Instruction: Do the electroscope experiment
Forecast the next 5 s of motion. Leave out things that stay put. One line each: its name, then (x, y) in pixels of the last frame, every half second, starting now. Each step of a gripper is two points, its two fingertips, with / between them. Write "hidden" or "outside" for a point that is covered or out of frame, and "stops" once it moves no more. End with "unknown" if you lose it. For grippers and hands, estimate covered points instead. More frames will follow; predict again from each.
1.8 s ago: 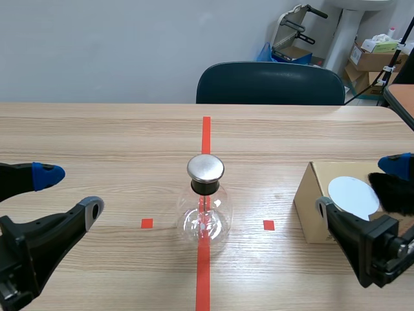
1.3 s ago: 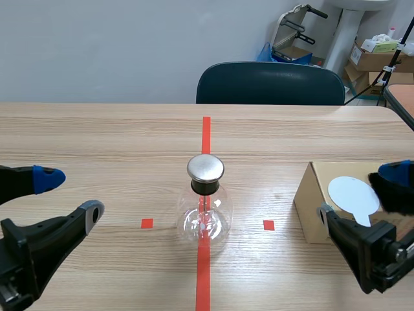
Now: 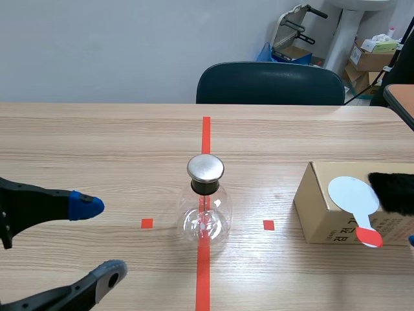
robot's left gripper: (104, 214)/(123, 262) (118, 217)/(131, 283) (119, 219)/(130, 287) stops
robot's right gripper: outside (359, 275)/(397, 222) (347, 260)/(377, 211) (339, 258)/(371, 209) (357, 244)/(376, 215) (357, 236)/(365, 223) (360, 228)/(360, 227) stops

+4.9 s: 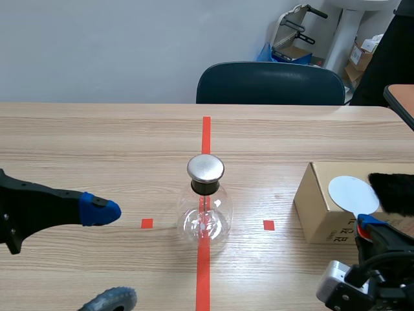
white paddle with red-taped handle: (356, 205) (356, 205) (356, 205) (356, 205) (356, 205) (357, 202) (344, 163) (325, 142) (307, 146) (300, 148) (301, 148)
robot's left gripper: (120, 220)/(131, 288) (120, 220)/(131, 288) (120, 220)/(131, 288) (120, 220)/(131, 288) (119, 220)/(131, 288) (120, 224)/(131, 292) (119, 196)/(126, 212) (133, 209)/(133, 209) (159, 221)/(159, 221) (172, 209)/(172, 209) (154, 220)/(154, 220)
robot's right gripper: (360, 228)/(361, 227) (360, 228)/(361, 227) (360, 228)/(361, 227) (360, 228)/(361, 227) (360, 228)/(361, 227) (361, 228)/(361, 227) (361, 169)/(362, 168) (314, 155)/(314, 155) (296, 168)/(296, 167) (299, 169)/(300, 168) (299, 169)/(300, 168)

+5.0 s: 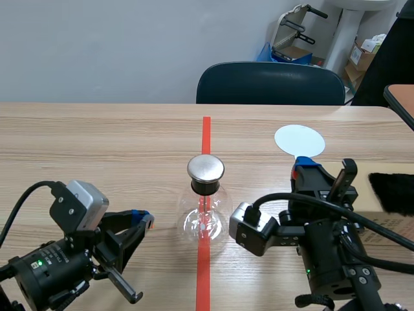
white paddle with red-taped handle: (301, 148) (301, 148) (301, 148) (301, 148) (301, 148) (301, 148) (301, 148) (301, 148) (301, 148) (295, 148) (242, 150)
robot's left gripper: (154, 220)/(154, 220) (171, 228)/(171, 228) (171, 222)/(171, 222) stops
robot's right gripper: (299, 169)/(300, 168) (299, 169)/(300, 168) (299, 169)/(300, 168) (299, 169)/(300, 168) (299, 169)/(300, 168) (299, 169)/(300, 168) (299, 169)/(300, 168) (299, 169)/(300, 168) (299, 169)/(300, 168) (295, 169)/(295, 168) (250, 172)/(250, 171)

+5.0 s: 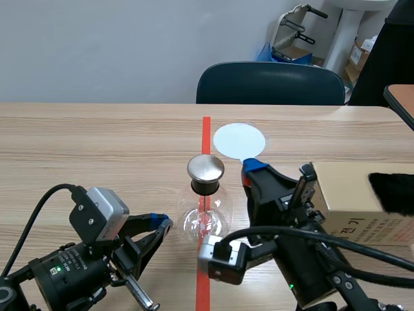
white paddle with red-taped handle: (242, 150) (205, 165) (241, 153) (269, 145) (265, 146) (251, 149) (212, 162) (219, 159) (278, 146) (306, 143) (309, 143)
robot's right gripper: (250, 172)/(250, 171) (217, 187)/(217, 186) (217, 186)/(217, 186) (285, 164)/(285, 164) (310, 164)/(311, 163) (253, 171)/(253, 170) (221, 185)/(221, 184) (225, 182)/(225, 182) (282, 165)/(283, 164) (308, 163)/(308, 163) (308, 163)/(308, 163)

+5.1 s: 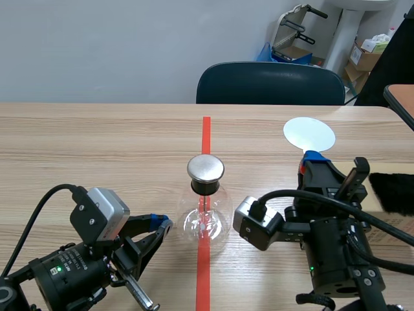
white paddle with red-taped handle: (310, 143) (310, 143) (311, 142) (312, 142) (313, 142) (367, 150) (413, 165) (413, 209) (413, 215) (413, 222) hidden
robot's left gripper: (171, 223)/(171, 223) (171, 223)/(171, 223) (171, 223)/(171, 223) (171, 223)/(171, 223) (171, 223)/(171, 223) (166, 236)/(166, 236) (161, 254)/(161, 254) (100, 266)/(100, 266) (91, 269)/(97, 310) (108, 258)/outside (116, 241)/outside
robot's right gripper: (308, 163)/(308, 163) (308, 163)/(308, 163) (308, 163)/(308, 163) (308, 163)/(308, 163) (312, 163)/(313, 163) (370, 171)/(370, 171) outside outside outside outside outside

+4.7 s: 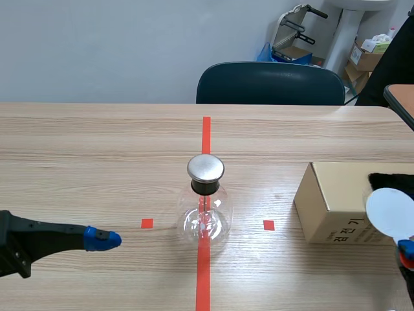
white paddle with red-taped handle: (398, 225) hidden hidden hidden hidden (402, 208) (409, 205) (402, 203) (393, 203) stops
robot's left gripper: (119, 249)/outside (111, 241)/outside stops
robot's right gripper: (405, 254)/(405, 254) (412, 256)/(413, 255) outside outside outside outside outside outside outside outside outside

